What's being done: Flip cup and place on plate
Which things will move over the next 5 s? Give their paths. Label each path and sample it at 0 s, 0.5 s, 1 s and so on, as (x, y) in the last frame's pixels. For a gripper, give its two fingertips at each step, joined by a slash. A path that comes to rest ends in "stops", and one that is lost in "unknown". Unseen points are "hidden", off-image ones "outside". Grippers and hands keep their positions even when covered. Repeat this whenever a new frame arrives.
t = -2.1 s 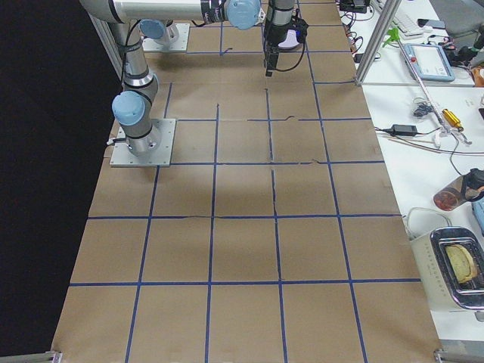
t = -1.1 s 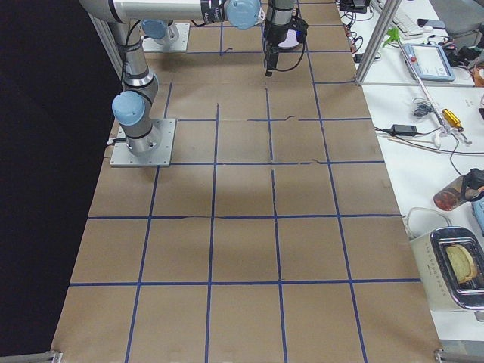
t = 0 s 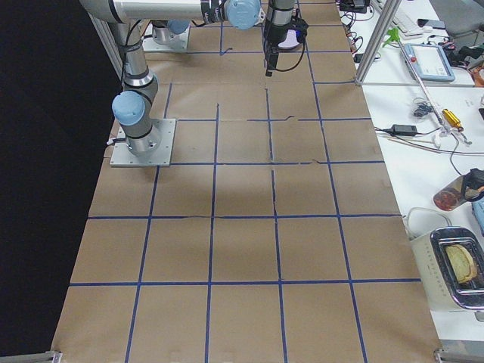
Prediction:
robot's left gripper: outside outside outside outside (245, 0)/outside (244, 3)/outside (248, 3)/outside outside outside outside outside

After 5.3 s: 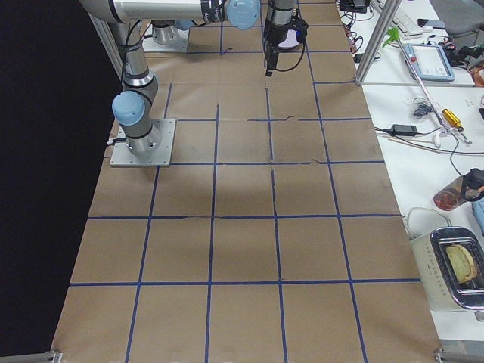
robot's left gripper: outside outside outside outside (279, 15)/(279, 15) (278, 20)/(278, 21) (277, 21)/(278, 23) (270, 10)/(274, 19) outside/(258, 3) outside outside

